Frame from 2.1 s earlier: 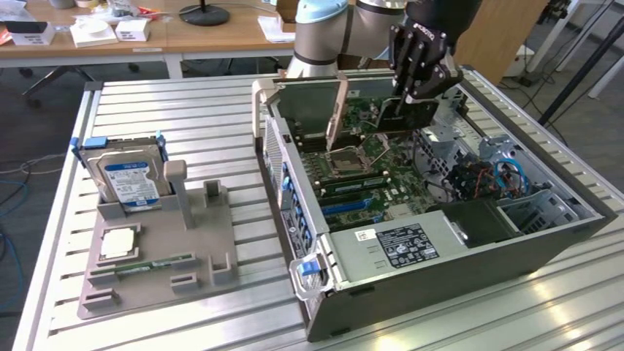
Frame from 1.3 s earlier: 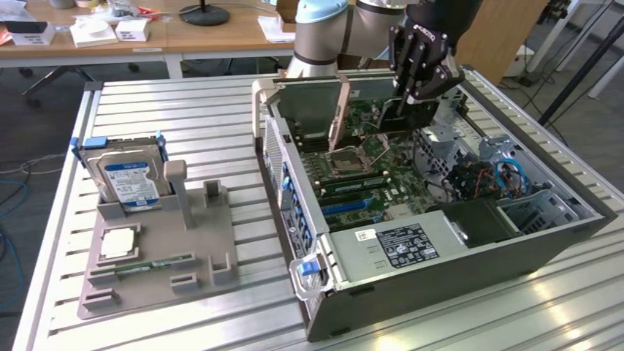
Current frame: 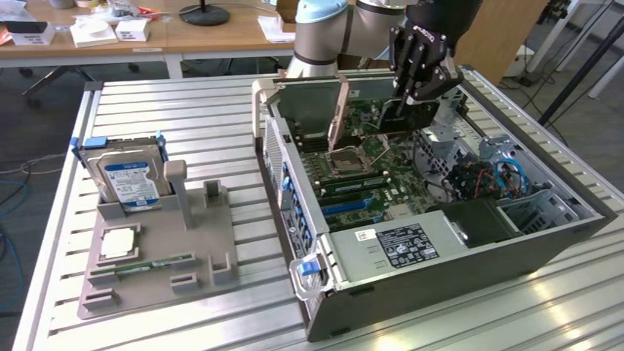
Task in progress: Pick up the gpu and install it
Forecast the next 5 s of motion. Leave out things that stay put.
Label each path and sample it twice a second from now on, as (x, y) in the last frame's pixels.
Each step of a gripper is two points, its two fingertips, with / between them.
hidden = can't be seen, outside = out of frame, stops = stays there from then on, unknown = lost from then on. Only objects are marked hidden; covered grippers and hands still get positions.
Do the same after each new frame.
green graphics card: (380, 113) (380, 116) (379, 118) (378, 121) (378, 124) (377, 126) (376, 130) (375, 133) (374, 137) (373, 140) (372, 143)
gripper: (405, 108)/(410, 115) (404, 110)/(410, 117) (403, 113)/(409, 120) (402, 115)/(408, 123) (402, 117)/(407, 125) (401, 120)/(406, 127) (399, 123)/(405, 131) (398, 126)/(404, 134) (397, 129)/(403, 136) (397, 132)/(402, 139) (395, 135)/(400, 142)

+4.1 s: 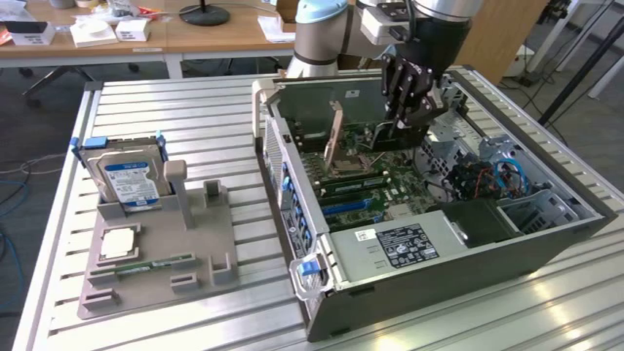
green graphics card: (373, 137) (373, 140) (372, 143) (371, 146) (371, 149) (370, 152) (369, 155) (368, 158) (367, 161) stops
gripper: (397, 130)/(402, 137) (396, 132)/(401, 140) (395, 136)/(400, 143) (394, 139)/(399, 146) (393, 142)/(398, 150) (392, 146)/(396, 153) (390, 149)/(395, 157) (389, 153)/(394, 160) (388, 156)/(393, 163) (387, 159)/(392, 166) (386, 161)/(391, 169)

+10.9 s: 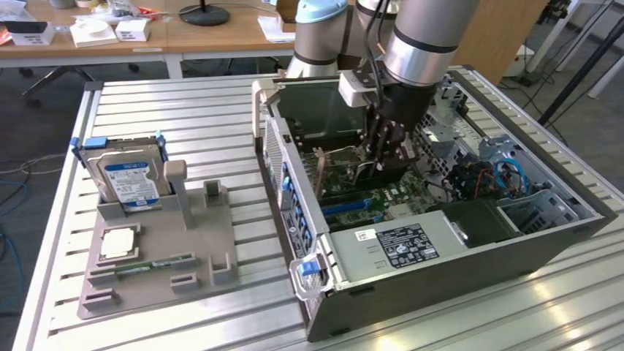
green graphics card: (361, 171) (359, 171) (358, 172) (356, 174) (355, 176) (354, 178) (353, 179) (352, 180) stops
gripper: (379, 169)/(383, 177) (376, 170)/(380, 177) (376, 170)/(380, 177) (375, 173)/(379, 180) (374, 175)/(378, 183) (373, 178)/(378, 185) (373, 178)/(377, 185) (370, 178)/(374, 186) stops

